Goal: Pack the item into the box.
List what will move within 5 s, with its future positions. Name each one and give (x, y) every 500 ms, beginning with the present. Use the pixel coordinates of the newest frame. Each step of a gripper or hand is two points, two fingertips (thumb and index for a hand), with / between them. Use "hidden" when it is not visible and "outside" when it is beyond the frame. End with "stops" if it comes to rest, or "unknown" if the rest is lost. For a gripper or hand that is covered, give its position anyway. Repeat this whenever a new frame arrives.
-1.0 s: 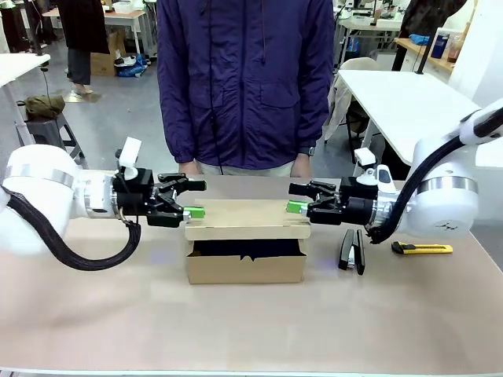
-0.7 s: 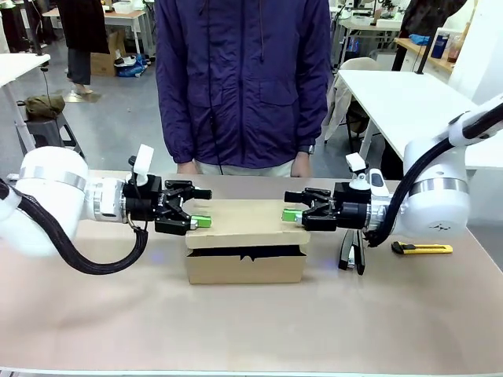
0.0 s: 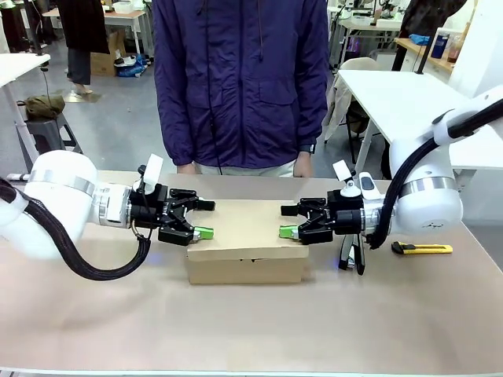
brown cardboard box: (247, 242) (247, 242) (247, 242) (247, 242) (247, 242) (247, 242) (247, 242) (247, 242) (247, 242) (245, 238) (245, 228)
hand on the left: (195, 184)/(189, 194) (193, 185)/(186, 195) (191, 186)/(185, 196) (193, 186)/(187, 196) (199, 184)/(192, 195) (208, 182)/(201, 193) (211, 180)/(204, 191) (202, 174)/(196, 189) (186, 163)/(182, 187) (189, 208)/(198, 211) (217, 175)/(230, 197)
hand on the right: (294, 181)/(300, 192) (294, 181)/(300, 192) (294, 183)/(300, 194) (296, 183)/(302, 194) (299, 184)/(304, 194) (304, 184)/(309, 195) (306, 183)/(311, 194) (315, 176)/(314, 192) (330, 164)/(317, 189) (308, 198)/(310, 234) (283, 202)/(290, 243)
robot's left gripper: (214, 233)/(216, 206) (213, 232)/(215, 205) (207, 223)/(210, 195) (162, 216)/(171, 202) (97, 185)/(102, 199) (57, 200)/(64, 221) stops
robot's right gripper: (280, 212)/(279, 230) (280, 213)/(279, 231) (287, 204)/(287, 220) (330, 201)/(331, 203) (395, 220)/(399, 209) (451, 237)/(462, 220) (445, 236)/(456, 219) stops

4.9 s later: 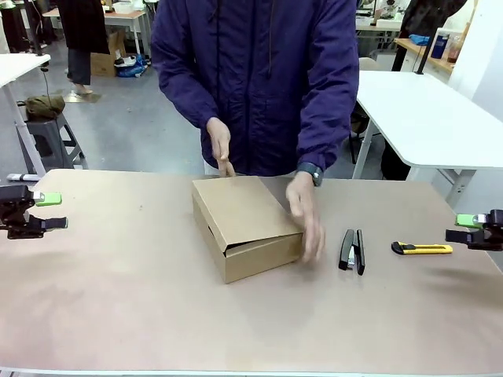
hand on the left: (224, 162)/(233, 177) (189, 229)/(215, 273) (171, 200)/(186, 238) (216, 175)/(208, 185) (215, 177)/(218, 188) (215, 179)/(218, 188) (219, 181)/(223, 190) (222, 182)/(229, 193) (229, 176)/(222, 182) (213, 159)/(205, 160) (200, 183)/(194, 193)
hand on the right: (298, 215)/(307, 260) (226, 148)/(222, 174) (280, 163)/(281, 187) (273, 175)/(279, 187) (267, 192)/(283, 202) (268, 194)/(284, 203) (260, 195)/(274, 202) (251, 196)/(263, 201) (260, 179)/(263, 187) (280, 157)/(288, 159) (294, 182)/(299, 193)

